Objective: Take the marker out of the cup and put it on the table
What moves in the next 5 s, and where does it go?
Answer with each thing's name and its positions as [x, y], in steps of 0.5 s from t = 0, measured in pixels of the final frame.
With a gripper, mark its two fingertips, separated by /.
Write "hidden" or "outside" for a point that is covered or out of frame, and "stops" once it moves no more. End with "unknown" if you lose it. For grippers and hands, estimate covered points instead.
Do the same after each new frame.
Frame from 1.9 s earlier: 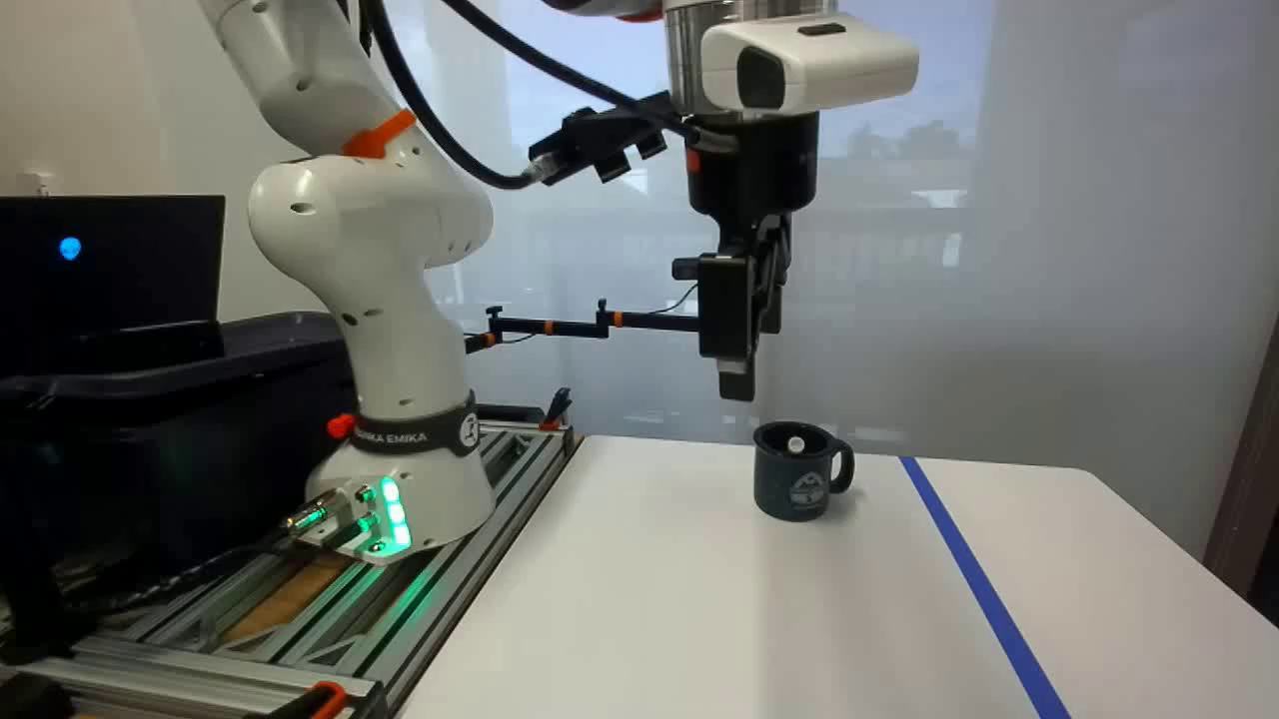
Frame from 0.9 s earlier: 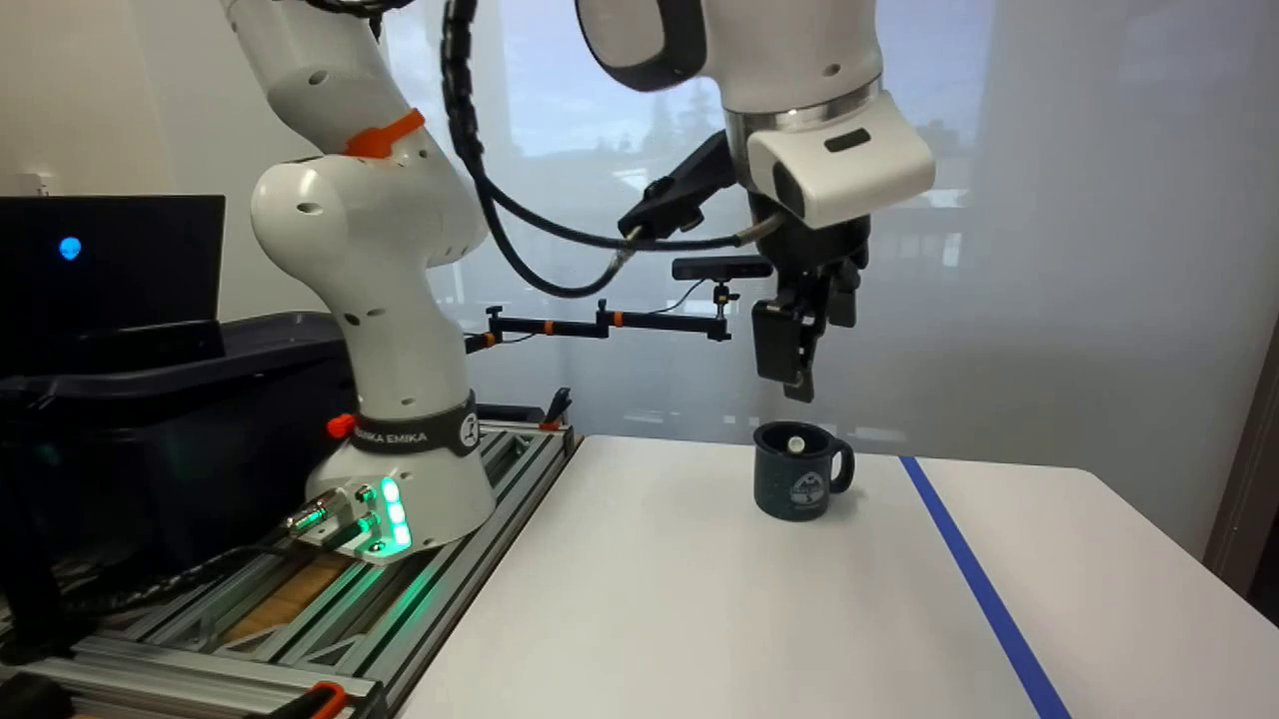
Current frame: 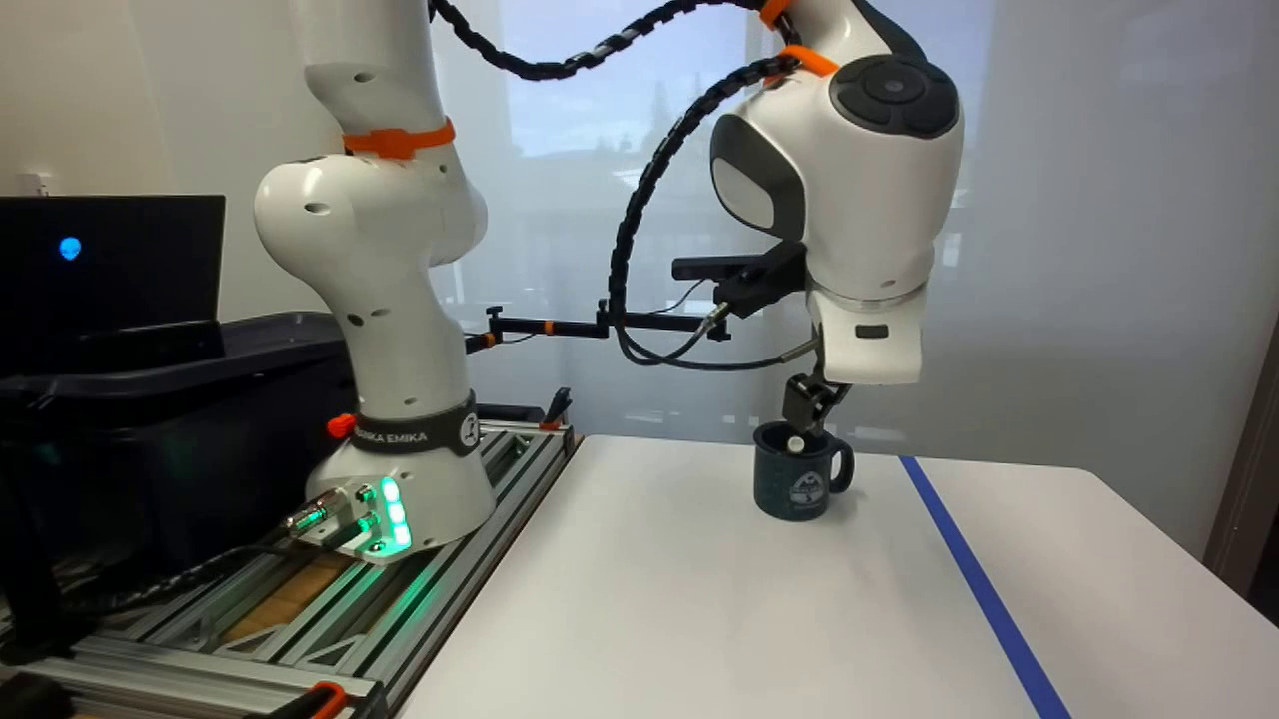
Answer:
gripper: [813, 430]/[870, 383] [799, 435]/[856, 395] [788, 444]/[841, 404] [783, 441]/[835, 402] [782, 444]/[834, 405] [767, 448]/[818, 410] [769, 450]/[802, 427] [775, 458]/[811, 431] [783, 448]/[809, 428] [779, 455]/[807, 434] [789, 451]/[801, 443]

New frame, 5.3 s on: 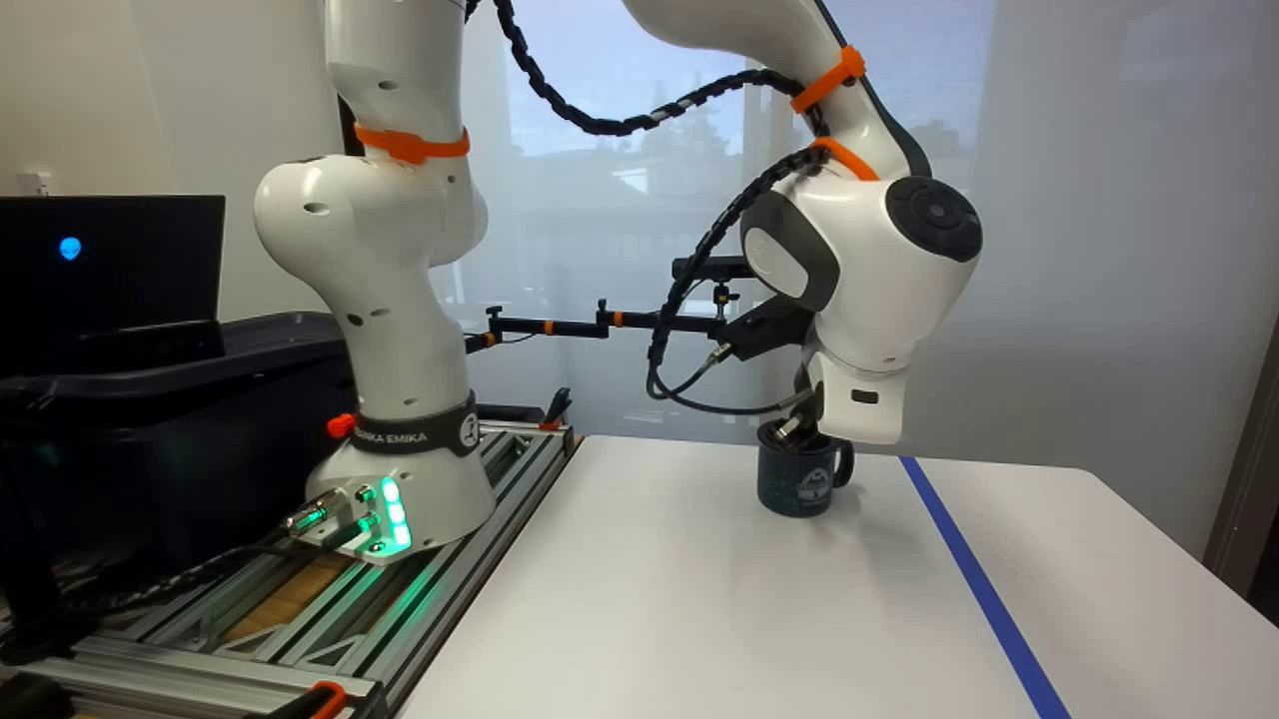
white marker with red cap: [797, 451] [796, 425] [802, 413] [830, 444] [827, 489] [794, 512] [778, 536] [784, 553] [802, 552] [812, 548] [813, 547]
gripper: [789, 451]/[801, 442] [791, 427]/[802, 417] [786, 408]/[799, 397] [822, 423]/[837, 409] [802, 485]/[817, 472] [788, 521]/[803, 510] [772, 556]/[788, 545] [776, 573]/[809, 551] [752, 520]/[792, 479] [766, 524]/[786, 489] [890, 494]/[887, 470]

